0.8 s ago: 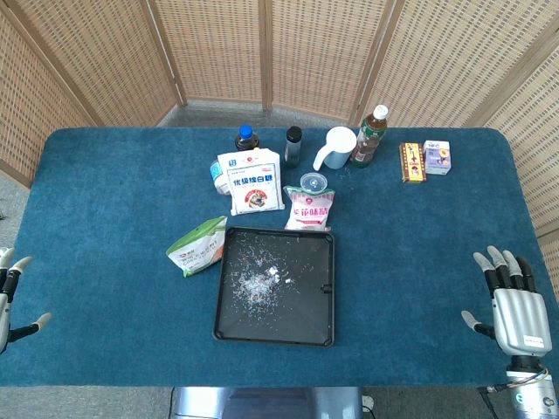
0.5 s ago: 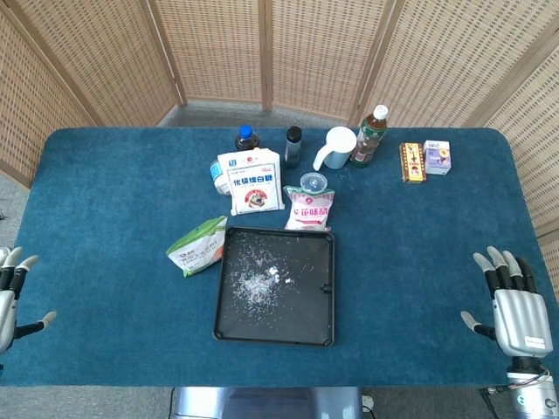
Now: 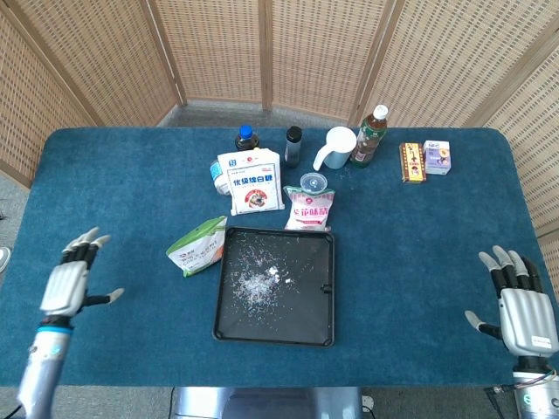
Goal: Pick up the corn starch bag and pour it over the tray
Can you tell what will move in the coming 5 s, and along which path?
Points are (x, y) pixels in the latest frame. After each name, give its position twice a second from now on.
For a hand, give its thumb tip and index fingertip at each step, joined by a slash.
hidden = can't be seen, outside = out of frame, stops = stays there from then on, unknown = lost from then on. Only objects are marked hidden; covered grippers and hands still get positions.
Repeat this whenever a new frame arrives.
green and white corn starch bag: (199, 247) (199, 247) (199, 247) (202, 247) (202, 247) (199, 252) (217, 267) (239, 271) (248, 269) (241, 261) (222, 245)
left robot hand: (122, 291)/(110, 237) (167, 283)/(157, 231) (195, 276)/(186, 227) (203, 271)/(194, 230) (195, 267)/(190, 239) (175, 269)/(177, 240) (183, 267)/(195, 246) (213, 268)/(229, 255) (228, 271)/(244, 258) (208, 262)/(224, 243) (190, 256)/(197, 232)

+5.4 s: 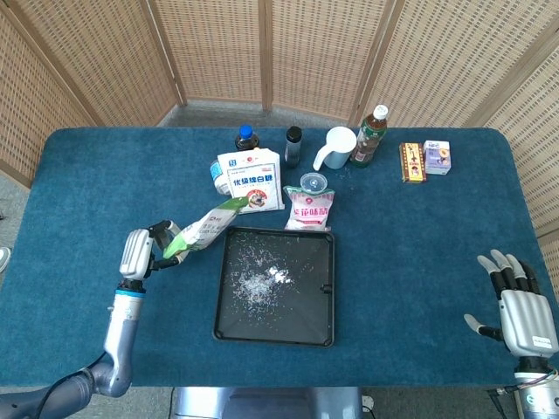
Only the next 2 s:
green and white corn starch bag: (204, 230) (211, 240) (217, 253) (224, 265) (224, 265)
left robot hand: (185, 256)/(181, 232) (194, 266)/(186, 228) (190, 275)/(175, 223) (128, 272)/(103, 220) (62, 280)/(31, 230)

